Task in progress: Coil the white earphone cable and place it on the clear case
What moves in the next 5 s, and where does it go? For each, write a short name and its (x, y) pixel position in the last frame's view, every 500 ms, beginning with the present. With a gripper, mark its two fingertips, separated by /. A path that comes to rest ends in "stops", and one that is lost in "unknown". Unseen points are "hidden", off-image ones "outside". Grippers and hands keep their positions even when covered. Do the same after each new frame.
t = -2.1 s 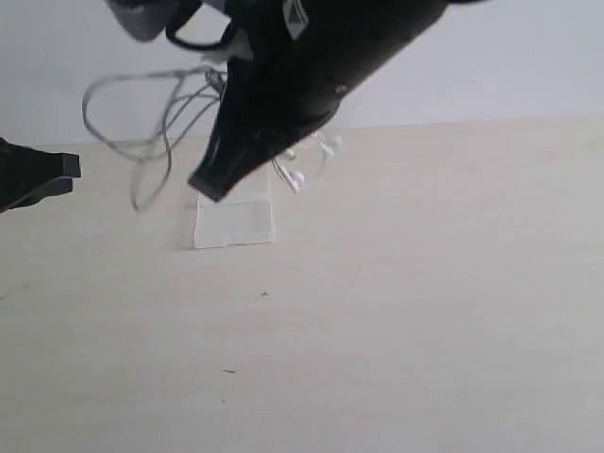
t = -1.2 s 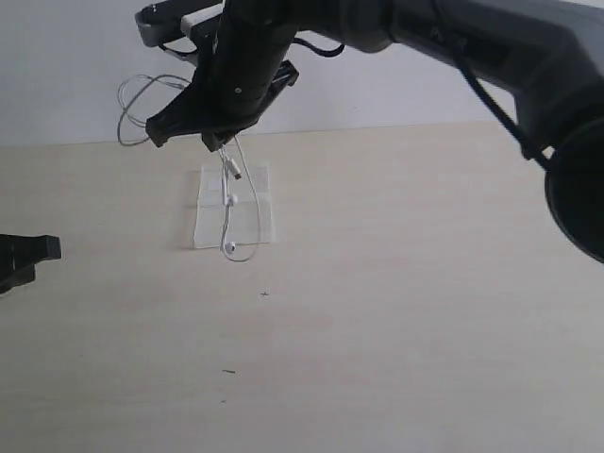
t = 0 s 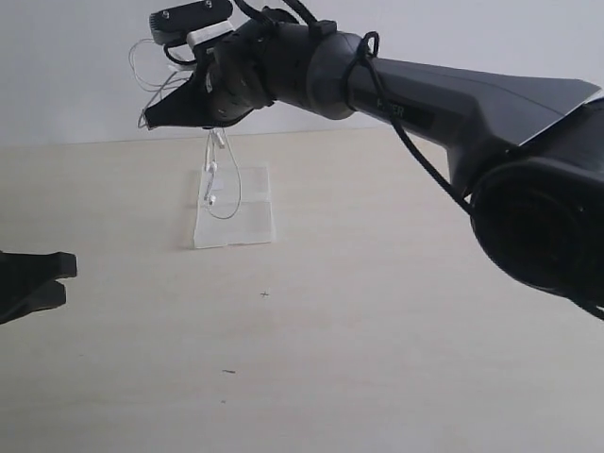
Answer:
white earphone cable: (190, 125) (203, 133) (218, 177) (223, 185) (226, 189) (224, 189) (222, 192) (213, 204) (217, 215) (217, 217) (216, 212)
robot's left gripper: (74, 296)/(75, 296) (82, 312)/(83, 312) (97, 328)/(97, 328) (94, 351)/(95, 350) (94, 352)/(95, 352) (94, 352)/(95, 352) (94, 352)/(95, 352) (94, 352)/(95, 352) (95, 352)/(96, 352) (96, 352)/(97, 352) (135, 295)/(135, 295)
robot's right gripper: (202, 111)/(203, 110) (215, 124)/(216, 123) (231, 172)/(233, 172) (236, 209)/(237, 209) (233, 205)/(234, 205) (230, 198)/(231, 198) (216, 192)/(236, 192) (211, 190)/(247, 191) (212, 194)/(263, 197) (222, 202)/(265, 204) (222, 200)/(271, 202)

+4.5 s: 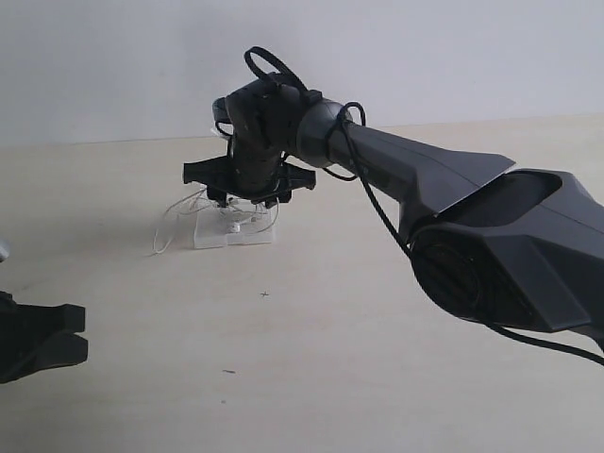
robot's left gripper: (96, 352)/(97, 352) (135, 295)/(135, 295) (144, 266)/(172, 263) (210, 242)/(226, 241) (219, 232)/(234, 229) (222, 240)/(237, 238) (222, 243)/(237, 241) (228, 258)/(235, 256) (141, 241)/(142, 241) outside outside
robot's right gripper: (222, 202)/(265, 204) (222, 200)/(271, 202) (208, 182)/(257, 184) (201, 176)/(251, 180) (204, 205)/(255, 207) (214, 214)/(266, 212) (206, 186)/(257, 189) (227, 188)/(278, 185) (238, 152)/(285, 145) (219, 65)/(220, 65) (293, 169)/(293, 169)

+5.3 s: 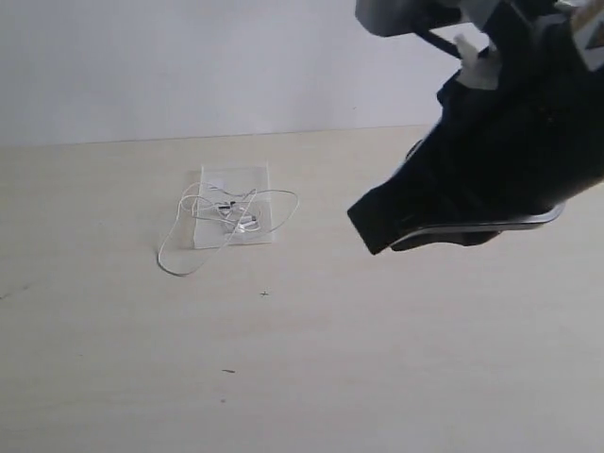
robot's left gripper: outside outside outside/(0, 234) outside/(0, 234) outside/(0, 234) outside/(0, 234) outside outside outside outside outside
robot's right gripper: (386, 233)/(386, 233) (436, 67)/(436, 67) outside outside outside stops

